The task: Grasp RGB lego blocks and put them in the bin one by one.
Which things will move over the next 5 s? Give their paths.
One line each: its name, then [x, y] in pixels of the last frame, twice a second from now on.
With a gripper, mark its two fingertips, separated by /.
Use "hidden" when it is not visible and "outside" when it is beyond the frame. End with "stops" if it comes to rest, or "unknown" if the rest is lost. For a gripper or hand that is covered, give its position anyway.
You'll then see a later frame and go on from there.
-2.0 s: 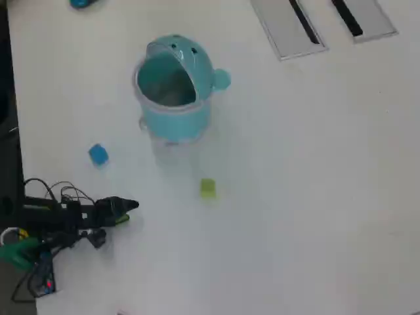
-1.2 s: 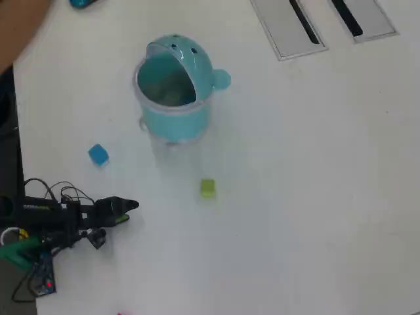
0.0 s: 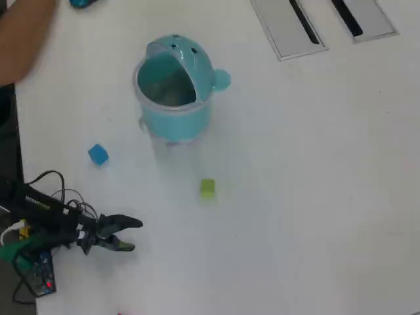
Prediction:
gripper: [143, 227]/[136, 242] [143, 230]/[136, 246] [146, 232]/[139, 249] [155, 249]/[145, 266] [156, 278]/[146, 295] [151, 310]/outside outside outside outside outside outside

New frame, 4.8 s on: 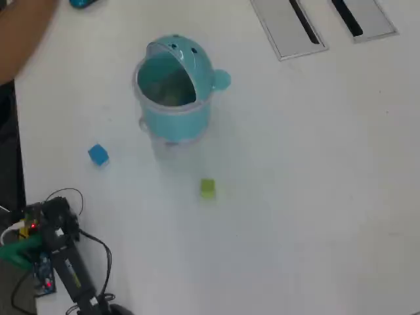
red block: hidden hidden hidden hidden hidden [155, 295] [148, 250] [142, 209] [140, 179] [138, 155] [136, 133]
gripper: outside outside outside outside outside [163, 291]/[158, 303] [158, 248]/[153, 259] [153, 203]/[151, 215] [148, 169]/[150, 180] [140, 145]/[144, 154] [133, 120]/[140, 127]

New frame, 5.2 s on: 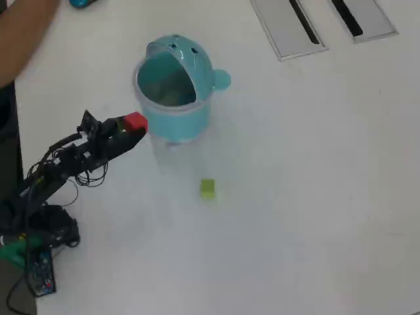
red block: [135, 124] [140, 115] [150, 87] hidden hidden hidden hidden hidden hidden hidden hidden
gripper: [138, 116]/[145, 122] [141, 108]/[149, 113] [149, 82]/[157, 86] [152, 69]/[160, 73] [155, 71]/[165, 76] [173, 99]/[181, 107] [179, 142]/[184, 153] [176, 150]/[179, 162] [196, 162]/[197, 174] [202, 164]/[202, 176] [210, 175]/[209, 186]

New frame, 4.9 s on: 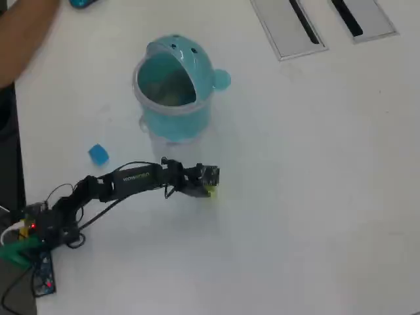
green block: [207, 188] [208, 188] [209, 189] [202, 169] [193, 144] [178, 118] [155, 89] [165, 84] [168, 83] hidden hidden
gripper: [211, 175]/[211, 187] [205, 175]/[205, 186] [205, 179]/[205, 190] [213, 172]/[214, 181] [202, 143]/[204, 154] [175, 109]/[179, 120] [150, 81]/[157, 91] [160, 76]/[167, 85] [161, 71]/[168, 80] [154, 63]/[164, 76] [138, 53]/[152, 69]

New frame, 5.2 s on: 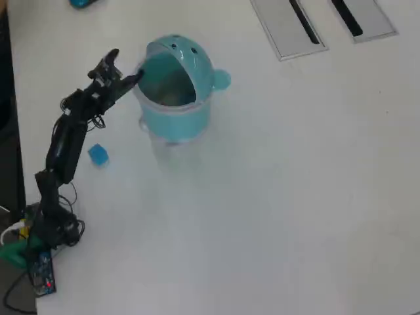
gripper: [121, 47]/[137, 62] [80, 53]/[98, 65] [58, 91]/[76, 101] [50, 108]/[69, 119] [60, 125]/[77, 132] [68, 137]/[84, 140] [73, 136]/[88, 137] [73, 142]/[87, 138] [80, 139]/[92, 131] [86, 151]/[96, 141] [92, 155]/[101, 145]

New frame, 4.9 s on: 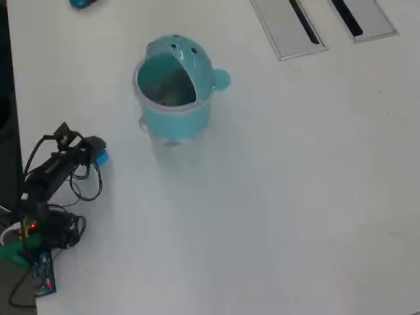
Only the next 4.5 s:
blue block: [98, 154] [100, 156] [91, 124] [88, 73] [129, 60] [159, 67] hidden hidden hidden hidden
gripper: [91, 156]/[100, 145] [94, 157]/[101, 150] [85, 127]/[93, 121] [74, 66]/[86, 69] [130, 53]/[141, 59] [158, 60]/[168, 67] [157, 59]/[170, 68] [147, 57]/[161, 67] [135, 64]/[149, 75] [122, 67]/[138, 79]

